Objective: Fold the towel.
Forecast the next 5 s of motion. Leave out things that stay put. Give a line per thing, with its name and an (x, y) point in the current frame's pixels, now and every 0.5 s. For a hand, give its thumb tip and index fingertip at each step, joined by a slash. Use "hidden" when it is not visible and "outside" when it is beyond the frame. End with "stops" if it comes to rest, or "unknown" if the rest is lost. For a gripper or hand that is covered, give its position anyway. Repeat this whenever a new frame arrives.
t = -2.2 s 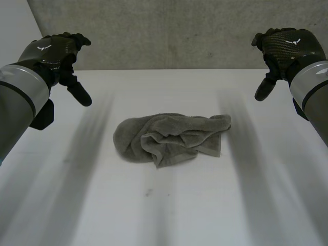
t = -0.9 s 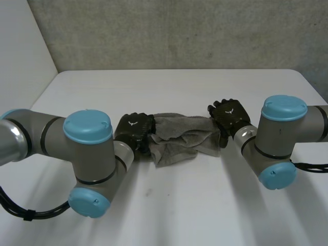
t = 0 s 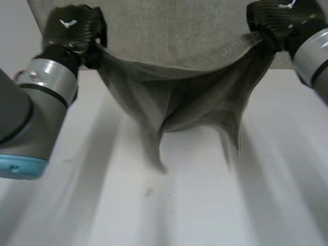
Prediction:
grey towel: (186, 93) (190, 149) (185, 149) (181, 149) (179, 150) (181, 151) stops
left robot hand: (96, 55)/(103, 45) (101, 109)/(107, 99) (100, 114)/(106, 104) (100, 119)/(104, 108) (99, 123)/(104, 111) (99, 124)/(104, 113) stops
right robot hand: (264, 47)/(254, 32) (224, 123)/(209, 107) (239, 152)/(223, 127) (253, 180)/(237, 148) (264, 190)/(251, 156) (272, 173)/(264, 147) (268, 185)/(259, 143) (269, 186)/(258, 144) (261, 192)/(256, 151) (263, 185)/(254, 152) (270, 167)/(261, 143)

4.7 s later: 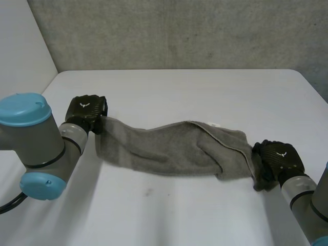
grey towel: (181, 151) (182, 149) (183, 149) (184, 153) (184, 154) (184, 151) (190, 144) (196, 136) (152, 56) (166, 120) (168, 131)
left robot hand: (100, 127)/(105, 116) (99, 126)/(104, 115) (98, 126)/(103, 115) (97, 130)/(103, 118) (98, 134)/(104, 122) (98, 135)/(104, 123) (87, 116)/(93, 105) (73, 91)/(80, 82) (51, 27)/(55, 19) (74, 119)/(79, 109) (79, 139)/(84, 128)
right robot hand: (266, 178)/(255, 151) (273, 160)/(265, 138) (275, 156)/(269, 136) (272, 174)/(262, 149) (272, 181)/(260, 153) (281, 161)/(273, 142) (282, 130)/(273, 116) (279, 97)/(268, 88) (276, 45)/(266, 27) (257, 154)/(242, 128) (262, 170)/(249, 141)

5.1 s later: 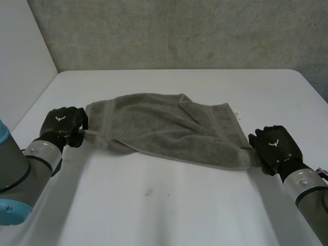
grey towel: (168, 131) (168, 132) (170, 138) (173, 145) (173, 150) (174, 152) (175, 152) (176, 153) (177, 145) (178, 136) (178, 135)
left robot hand: (79, 139)/(85, 129) (80, 142)/(85, 131) (65, 141)/(71, 131) (49, 140)/(57, 130) (68, 136)/(75, 127) (66, 136)/(73, 128) (56, 138)/(63, 130) (46, 141)/(54, 133) (61, 126)/(67, 118) (83, 107)/(87, 99) (96, 109)/(102, 78)
right robot hand: (264, 168)/(252, 139) (267, 171)/(253, 146) (285, 159)/(273, 139) (303, 147)/(292, 132) (288, 145)/(276, 134) (288, 152)/(274, 141) (293, 160)/(278, 149) (299, 168)/(282, 156) (289, 154)/(276, 142) (275, 135)/(268, 122) (272, 127)/(265, 97)

